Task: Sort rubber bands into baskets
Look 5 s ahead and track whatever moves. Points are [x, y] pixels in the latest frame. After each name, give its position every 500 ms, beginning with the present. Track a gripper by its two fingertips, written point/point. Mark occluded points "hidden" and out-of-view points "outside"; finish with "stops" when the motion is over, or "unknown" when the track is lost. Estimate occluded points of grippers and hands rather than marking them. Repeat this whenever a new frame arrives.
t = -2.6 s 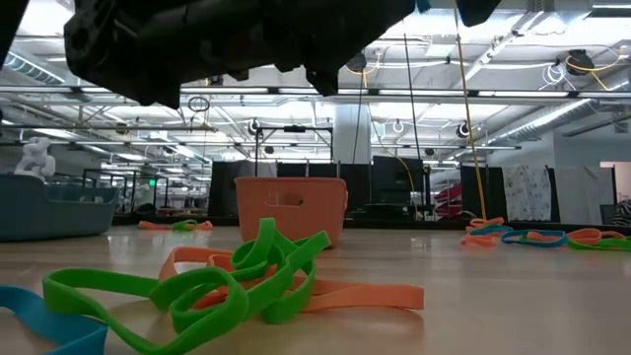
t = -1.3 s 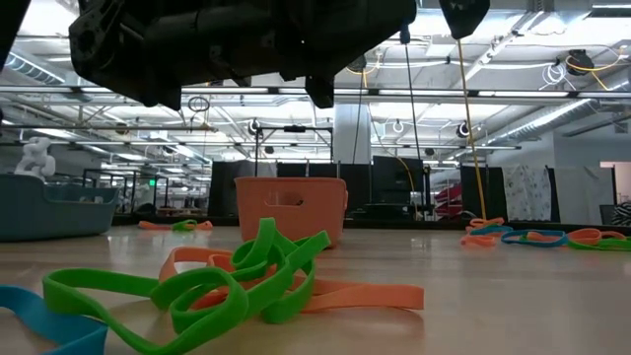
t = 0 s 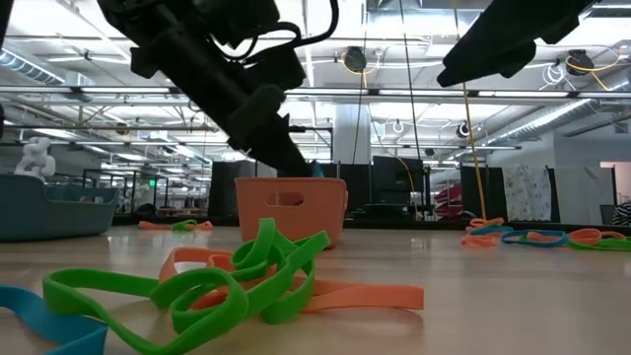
robot's left gripper: [311, 180]/[311, 180] [308, 180]/[311, 182] [303, 158]/[305, 159] [292, 93]/[293, 90] [277, 83]/[277, 78] [279, 94]/[278, 90] [280, 99]/[280, 95] [280, 98]/[280, 94] [275, 112]/[274, 107] [275, 110]/[274, 105] [277, 101]/[274, 95]
robot's right gripper: [446, 69]/[440, 84] [447, 68]/[440, 84] [447, 71]/[440, 86] [418, 121]/[422, 125] [349, 163]/[356, 167] [338, 211]/[345, 213] [329, 212]/[335, 211] [323, 243]/[329, 239] [343, 235]/[344, 234] [358, 214]/[358, 214] [335, 143]/[335, 143]

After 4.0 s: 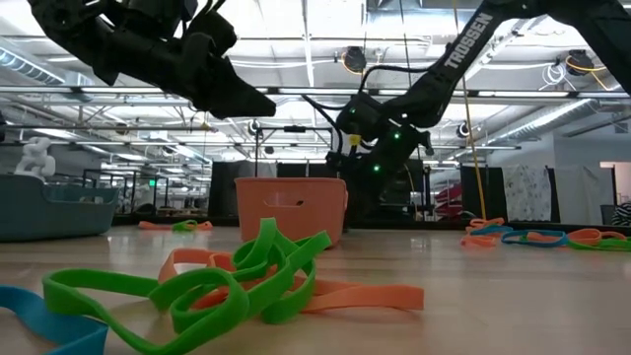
blue rubber band: hidden hidden [342, 156] [321, 130] [301, 105] [280, 79] [278, 79] [274, 82] [293, 141] [335, 191] hidden
robot's left gripper: [275, 112]/[274, 107] [275, 110]/[274, 105] [277, 101]/[274, 95] [270, 72]/[259, 64] [273, 70]/[263, 62] [273, 69]/[264, 63] [269, 66]/[268, 66] [269, 68]/[269, 68] [301, 137]/[301, 137] [313, 172]/[311, 172] [315, 121]/[313, 118]
robot's right gripper: [343, 235]/[344, 234] [358, 214]/[358, 214] [335, 143]/[335, 143] [311, 88]/[311, 88] [294, 60]/[294, 60] [288, 58]/[288, 58] [288, 66]/[288, 68] [377, 120]/[372, 131] [431, 189]/[429, 188] [469, 219]/[469, 216] [483, 236]/[484, 233]

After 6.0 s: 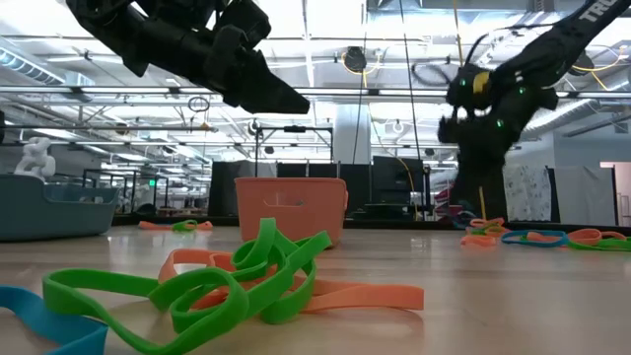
blue rubber band: [460, 219] [407, 125] [403, 41] [368, 54] [360, 56] [353, 57] [347, 63] [332, 89] [317, 116] [310, 136] hidden
robot's left gripper: [309, 109]/[308, 106] [320, 69]/[313, 61] [348, 60]/[343, 51] [352, 49]/[345, 39] [348, 71]/[340, 61] [349, 69]/[341, 59] [349, 70]/[345, 64] [347, 68]/[347, 68] [322, 110]/[322, 109] [292, 155]/[291, 155] [299, 143]/[296, 142]
robot's right gripper: [448, 201]/[448, 201] [408, 103]/[408, 103] [398, 13]/[398, 13] [363, 22]/[363, 22] [350, 21]/[350, 21] [345, 29]/[345, 29] [343, 28]/[343, 28] [345, 37]/[345, 37] [368, 72]/[359, 86] [380, 93]/[371, 110] [380, 93]/[371, 111]

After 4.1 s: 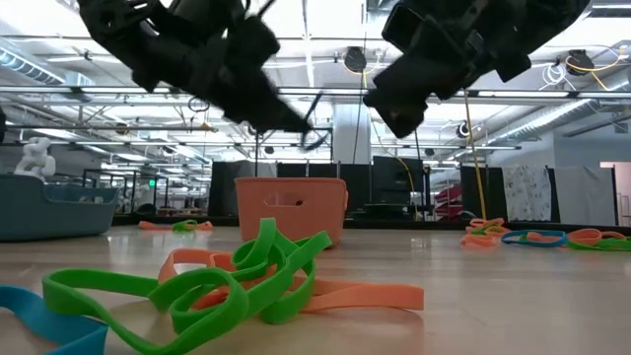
blue rubber band: [314, 121] [309, 140] hidden hidden hidden hidden hidden hidden hidden hidden hidden
blue rubber band: [47, 323] [47, 323] [47, 323] [47, 323] [47, 323] [47, 323] [47, 323] [47, 324] [44, 325] [41, 266] [62, 39]
green rubber band: [144, 310] [144, 310] [144, 310] [144, 310] [144, 310] [144, 310] [144, 310] [144, 310] [143, 310] [138, 310] [124, 315]
robot's left gripper: [308, 133]/[307, 133] [292, 154]/[290, 153] [299, 142]/[296, 142] [259, 77]/[244, 61] outside [59, 172]/outside [27, 267]/outside [45, 283]/outside [17, 296]/outside outside [153, 59]/[152, 59]
robot's right gripper: [375, 84]/[366, 100] [380, 94]/[370, 111] [380, 93]/[371, 111] [401, 65]/[386, 86] [415, 45]/[396, 69] [430, 13]/[407, 42] [441, 1]/[416, 31] [442, 0]/[416, 30] outside/[416, 28] stops

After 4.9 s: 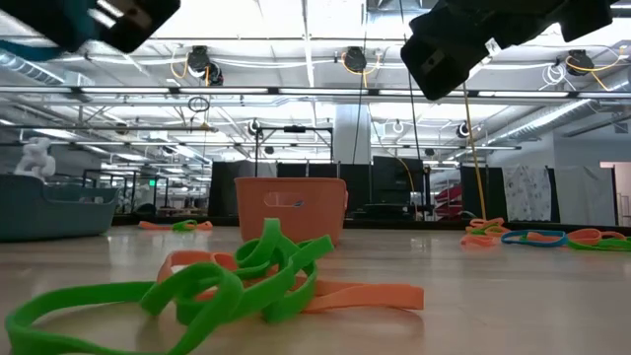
blue rubber band: [41, 27] [147, 86] [252, 146] hidden [293, 204] stops
robot's left gripper: [98, 48]/[97, 47] [278, 109]/[278, 109] [294, 145]/[294, 145] [293, 148]/[292, 149] [278, 146]/[276, 148] [226, 132]/[225, 133] [196, 178]/[196, 179] [220, 169]/[218, 171] [182, 195]/[184, 196] [170, 216]/[171, 218] [163, 221]/[164, 223]
robot's right gripper: outside/[415, 28] outside/[414, 25] [446, 20]/[420, 46] [440, 24]/[416, 50] [440, 24]/[416, 50] [444, 34]/[420, 59] [481, 65]/[459, 93] [586, 41]/[560, 80] [502, 83]/[481, 102] stops

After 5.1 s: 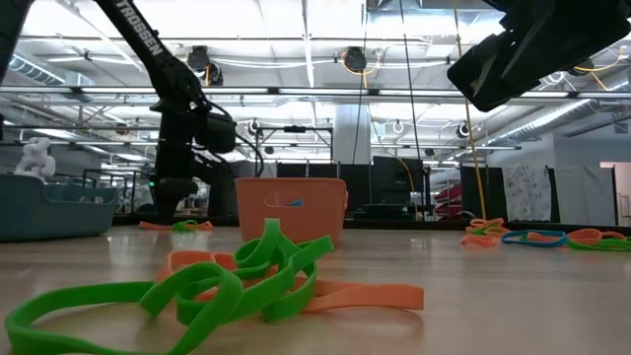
blue rubber band: hidden hidden hidden [179, 200] [176, 209] [173, 218] [170, 223] [167, 219] [163, 216] [190, 199] [237, 172]
orange rubber band: [158, 226] [165, 216] [173, 207] [176, 204] [172, 213] [169, 221] [168, 226] [170, 226] stops
robot's left gripper: [160, 226]/[161, 227] [162, 227]/[163, 229] [176, 193]/[176, 193] [173, 199]/[173, 200] [161, 198]/[161, 202] [156, 215]/[157, 220] [169, 216]/[171, 220] [173, 225]/[176, 230] [168, 226]/[168, 226] [175, 178]/[175, 178] [228, 118]/[228, 118]
robot's right gripper: [504, 86]/[480, 102] [504, 86]/[480, 102] [504, 87]/[479, 102] [500, 82]/[476, 98] [500, 82]/[476, 98] [500, 83]/[476, 98] [495, 85]/[472, 99] [495, 85]/[472, 99] [495, 85]/[472, 99] [495, 85]/[472, 99] [453, 82]/[438, 93]

